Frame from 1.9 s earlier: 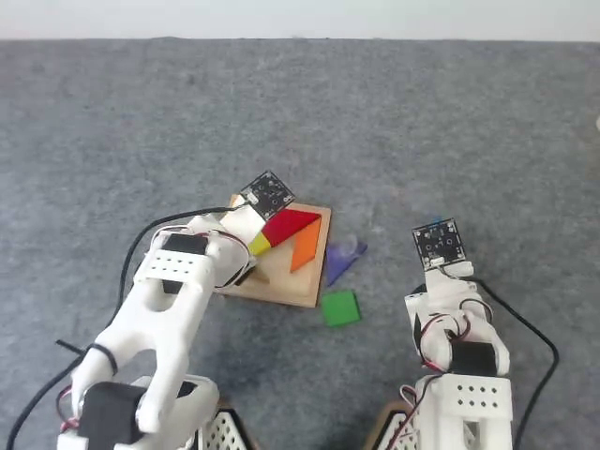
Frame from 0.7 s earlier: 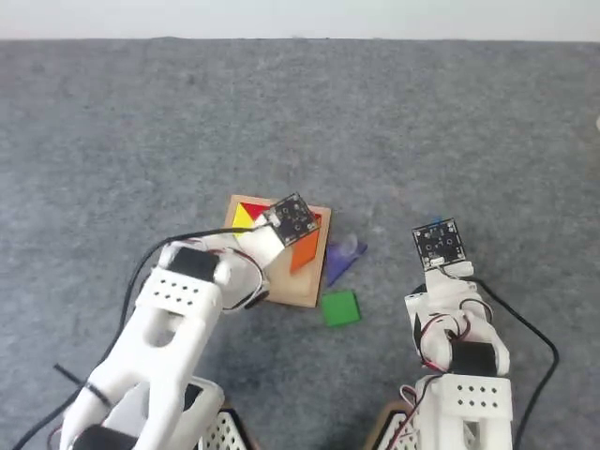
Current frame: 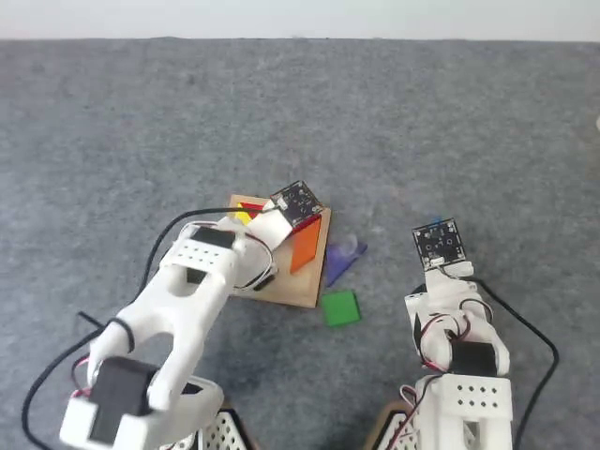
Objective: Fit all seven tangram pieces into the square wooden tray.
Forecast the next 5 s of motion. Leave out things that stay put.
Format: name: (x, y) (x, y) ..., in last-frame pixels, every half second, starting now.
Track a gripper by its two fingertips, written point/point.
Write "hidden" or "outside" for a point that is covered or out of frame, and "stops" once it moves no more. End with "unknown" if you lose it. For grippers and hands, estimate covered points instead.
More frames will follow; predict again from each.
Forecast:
left gripper: (249, 251)/(262, 268) (257, 228)/(268, 240) (237, 234)/(248, 247) (237, 251)/(247, 262) (257, 248)/(267, 259) (269, 251)/(278, 263) (275, 249)/(285, 261) (277, 235)/(287, 246) (271, 229)/(283, 240) (233, 257)/(250, 264) (204, 266)/(228, 270)
right gripper: (418, 300)/(437, 296) (418, 300)/(437, 296) (418, 300)/(437, 296) (418, 300)/(437, 296) (418, 300)/(437, 296) (418, 300)/(437, 296) (418, 300)/(437, 296) (418, 300)/(437, 296) (419, 301)/(437, 297) (411, 304)/(428, 294) (369, 304)/(375, 284)

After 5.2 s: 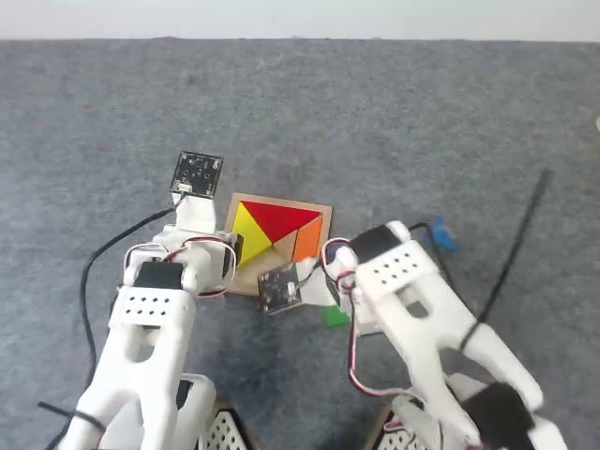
green square piece: (340, 308) hidden hidden (352, 351) hidden hidden hidden hidden hidden (261, 262) (268, 263)
left gripper: (204, 266)/(228, 270) (204, 266)/(228, 270) (204, 266)/(228, 270) (204, 266)/(228, 270) (204, 266)/(228, 270) (176, 262)/(199, 263) (101, 270)/(124, 263) (42, 264)/(66, 251) (23, 262)/(48, 246) (17, 262)/(42, 245) (17, 262)/(42, 245)
right gripper: (356, 317)/(352, 293) (341, 322)/(336, 298) (344, 331)/(339, 311) (348, 343)/(343, 325) (349, 356)/(348, 342) (343, 347)/(343, 334) (337, 308)/(342, 296) (291, 279)/(297, 267) (263, 268)/(271, 258) (255, 264)/(264, 254) (261, 266)/(271, 254)

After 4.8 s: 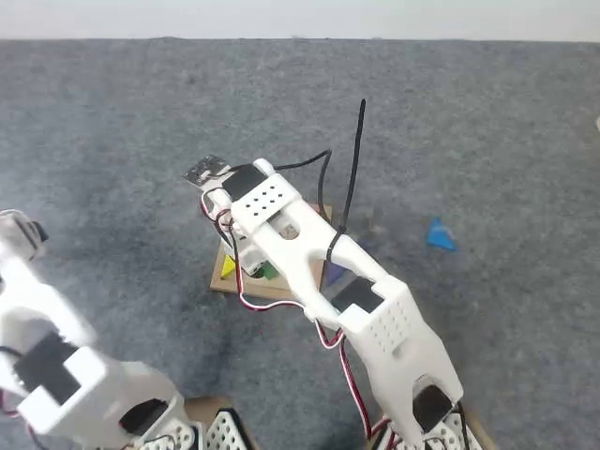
left gripper: (17, 262)/(42, 245) (17, 262)/(42, 245) (17, 262)/(42, 245) (17, 261)/(48, 241) (18, 259)/(53, 236) (18, 258)/(55, 235) stops
right gripper: (262, 264)/(270, 254) (261, 268)/(272, 254) (249, 277)/(261, 256) (242, 280)/(254, 258) (233, 282)/(246, 259) (230, 290)/(243, 268) (228, 299)/(241, 277) (242, 287)/(256, 266) (257, 281)/(271, 260) (267, 289)/(279, 268) (272, 284)/(285, 263)

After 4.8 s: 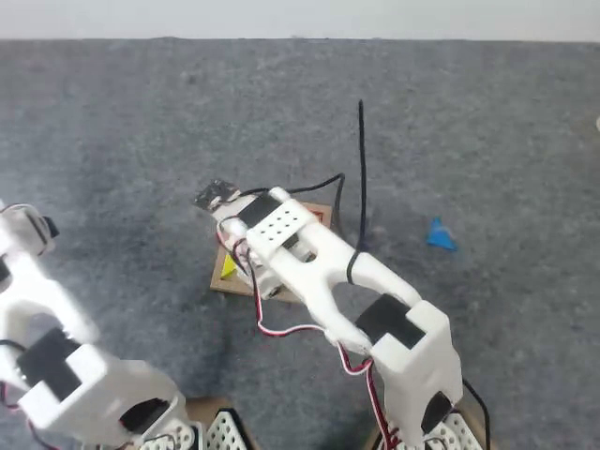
small blue triangle: (441, 236) (441, 236) (441, 236) (441, 236) hidden hidden hidden hidden hidden hidden (440, 256)
left gripper: (18, 258)/(56, 234) (23, 255)/(62, 232) (53, 247)/(94, 230) (82, 242)/(124, 230) (98, 243)/(141, 234) (105, 244)/(147, 235) stops
right gripper: (272, 290)/(285, 269) (271, 276)/(284, 255) (325, 241)/(341, 225) (376, 226)/(395, 212) (406, 248)/(423, 232) (418, 256)/(435, 240) (418, 250)/(437, 234) (419, 240)/(438, 227) (419, 244)/(438, 230) (421, 252)/(437, 235) (423, 260)/(437, 240)

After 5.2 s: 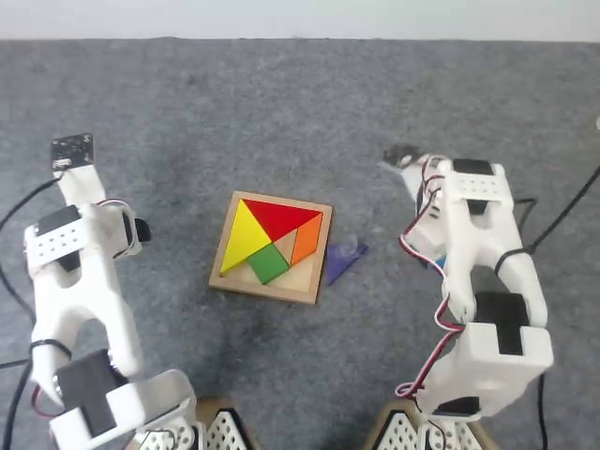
small blue triangle: (440, 256) hidden (427, 247) hidden hidden (390, 247) (391, 246) (392, 244) (397, 243) (399, 241) (400, 239)
right gripper: (424, 263)/(437, 242) (423, 277)/(437, 249) (424, 270)/(437, 248) (405, 253)/(420, 241) (389, 243)/(409, 240) (374, 233)/(397, 239) (375, 236)/(397, 243) (378, 238)/(398, 246) (382, 233)/(402, 243) (385, 226)/(405, 238) (389, 222)/(409, 236)

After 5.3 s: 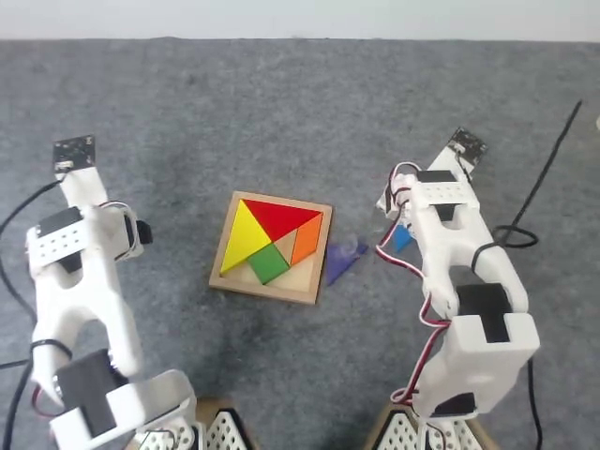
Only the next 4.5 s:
small blue triangle: (401, 238) (392, 240) (391, 249) (391, 250) (391, 252) hidden hidden hidden (390, 250) (390, 253)
left gripper: (107, 246)/(149, 237) (107, 246)/(149, 237) (127, 225)/(170, 218) (260, 231)/(299, 244) (361, 233)/(399, 253) (373, 240)/(409, 260) (381, 241)/(412, 262) (386, 240)/(402, 252) (388, 241)/(399, 249) (390, 227)/(403, 235)
right gripper: (395, 221)/(413, 237) (395, 223)/(413, 239) (396, 222)/(420, 231) (441, 273)/(466, 281) (469, 304)/(493, 311) stops

